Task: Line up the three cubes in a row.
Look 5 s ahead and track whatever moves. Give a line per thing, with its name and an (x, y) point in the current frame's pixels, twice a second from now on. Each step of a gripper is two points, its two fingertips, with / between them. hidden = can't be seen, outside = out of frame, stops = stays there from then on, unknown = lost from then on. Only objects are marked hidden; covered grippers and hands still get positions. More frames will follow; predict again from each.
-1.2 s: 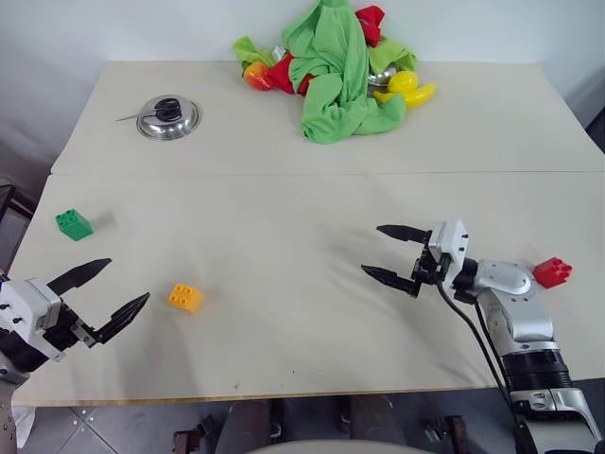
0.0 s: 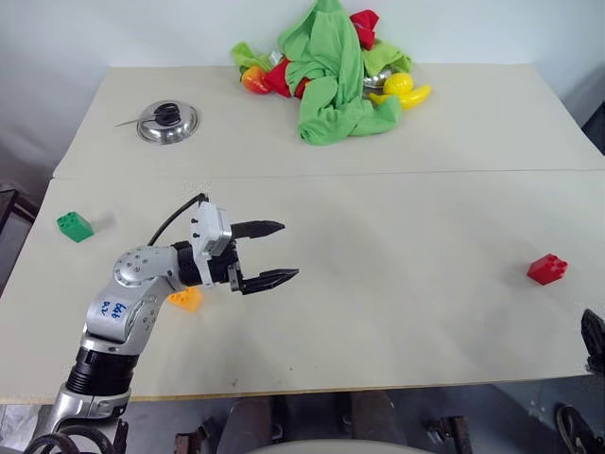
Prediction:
red toy cube: (552, 272) (553, 273) (534, 270) (423, 256) (400, 258) (387, 259) stops
green toy cube: (78, 223) (78, 223) (78, 223) (78, 223) (78, 223) (78, 223) (78, 223) (78, 223) (78, 223) (81, 219) (154, 204)
left gripper: (285, 226)/(300, 270) (291, 229)/(305, 273) (288, 232)/(303, 277) (275, 227)/(289, 275) (251, 223)/(268, 271) (177, 229)/(204, 267) (80, 258)/(123, 267) (15, 257)/(70, 245) (40, 228)/(94, 219) (63, 211)/(105, 205) (146, 201)/(168, 207)
right gripper: (603, 293)/(586, 309) (598, 248)/(561, 261) (548, 260)/(524, 270) (431, 245)/(425, 268) (403, 233)/(406, 269) (397, 222)/(399, 271) (382, 218)/(378, 269) (370, 217)/(361, 267) (363, 210)/(350, 257) (358, 204)/(343, 249) (390, 202)/(370, 246)

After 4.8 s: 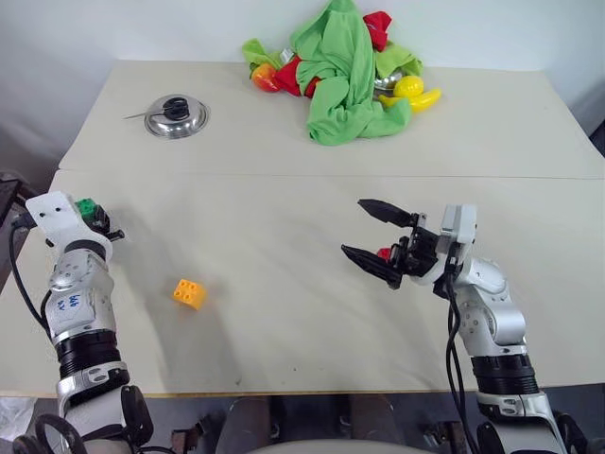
green toy cube: (86, 212) (256, 193) (328, 249) (327, 256) (322, 255) (318, 254) stops
orange toy cube: (188, 295) (188, 295) (188, 295) (188, 295) (188, 295) (188, 295) (188, 295) (188, 295) (188, 295) (219, 276) (250, 257)
left gripper: (75, 214)/(98, 207) (253, 182)/(272, 206) (325, 236)/(336, 261) (325, 244)/(335, 269) (296, 216)/(304, 252) (268, 189)/(274, 236) (185, 215)/(206, 254) (100, 299)/(139, 322) (171, 283)/(203, 297) (210, 266)/(229, 283) (248, 249)/(254, 269)
right gripper: (357, 201)/(341, 246) (440, 202)/(414, 247) (464, 219)/(436, 261) (461, 277)/(451, 329) (442, 263)/(435, 317) (423, 249)/(419, 304) (389, 247)/(390, 308) (360, 250)/(367, 315) (389, 273)/(393, 329) (413, 273)/(408, 327) (436, 272)/(422, 325)

